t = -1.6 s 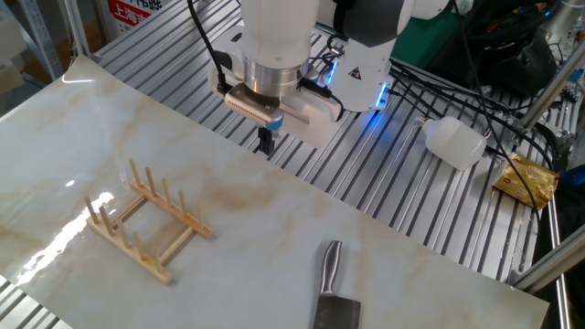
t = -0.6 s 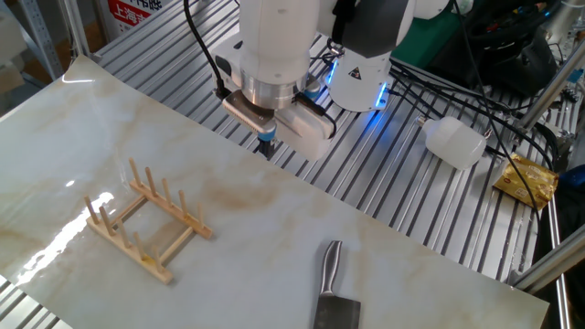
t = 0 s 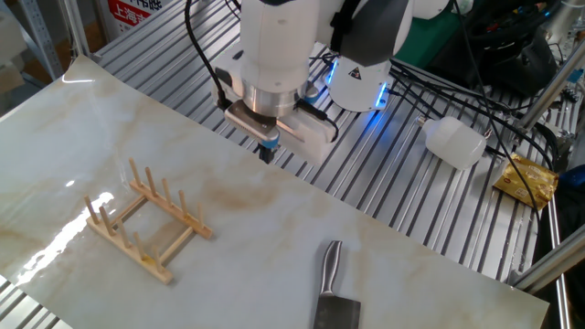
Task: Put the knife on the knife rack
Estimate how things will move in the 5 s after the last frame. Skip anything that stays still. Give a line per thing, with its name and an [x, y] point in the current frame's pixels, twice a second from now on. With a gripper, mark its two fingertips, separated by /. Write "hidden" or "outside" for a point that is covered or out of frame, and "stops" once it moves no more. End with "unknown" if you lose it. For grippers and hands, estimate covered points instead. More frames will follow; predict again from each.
gripper: [267, 159]/[267, 159] [268, 164]/[268, 164] [269, 165]/[269, 165] [269, 165]/[269, 165] [273, 164]/[273, 164] [274, 163]/[274, 163] [274, 163]/[274, 163] [273, 164]/[273, 164] [273, 164]/[273, 164] [273, 165]/[273, 165] [276, 171]/[276, 171]

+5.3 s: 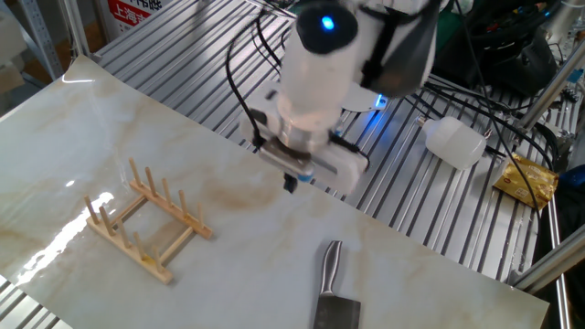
gripper: [289, 186]/[289, 186] [300, 206]/[300, 206] [300, 206]/[300, 206] [300, 217]/[300, 217] [299, 235]/[299, 235] [312, 250]/[312, 250] [325, 260]/[325, 260] [326, 269]/[326, 269] [328, 270]/[328, 270] [330, 273]/[330, 273] [334, 279]/[334, 279]

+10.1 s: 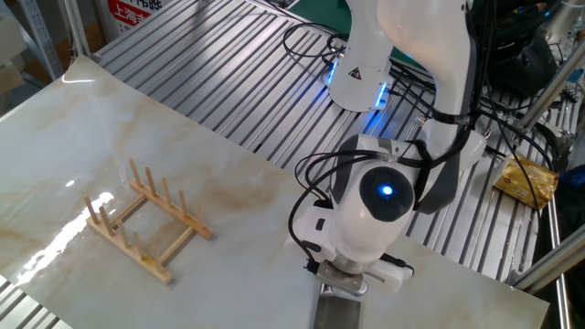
gripper: [328, 281]/[328, 281] [328, 281]/[328, 281] [328, 281]/[328, 281] [328, 281]/[328, 281] [308, 274]/[348, 290] [306, 274]/[346, 289] [307, 271]/[347, 287] [308, 272]/[347, 287] [307, 270]/[345, 288] [307, 275]/[345, 292] [306, 276]/[345, 292]

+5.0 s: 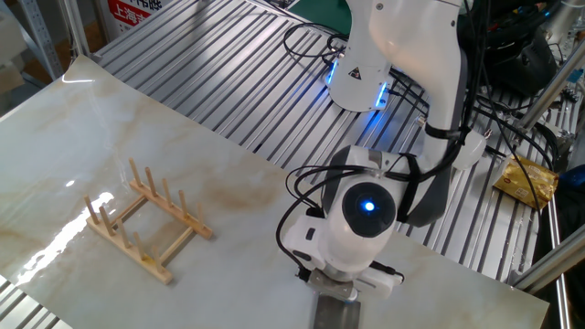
steel cleaver knife: [334, 321] [334, 321] [334, 321] [334, 321] [334, 321] [334, 321] [333, 321] [328, 321] [328, 320] [325, 318] [322, 316]
gripper: [305, 276]/[344, 292] [305, 277]/[344, 292] [305, 278]/[344, 293] [305, 278]/[344, 293] [305, 279]/[344, 293] [305, 279]/[344, 293] [305, 279]/[344, 293] [305, 279]/[344, 293] [320, 286]/[329, 289] [321, 284]/[330, 288] [317, 278]/[327, 282]

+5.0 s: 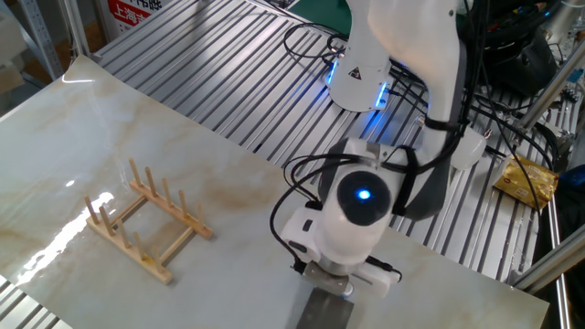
steel cleaver knife: [322, 316] [310, 307] [299, 297] [285, 284] [271, 268] [256, 254] [240, 246] [230, 237] [227, 236] stops
gripper: [318, 279]/[327, 283] [314, 270]/[323, 275] [306, 256]/[315, 262] [296, 244]/[305, 250] [278, 224]/[286, 231] [269, 210]/[278, 217] [251, 199]/[259, 207] [245, 192]/[253, 200] [242, 187]/[249, 195] stops

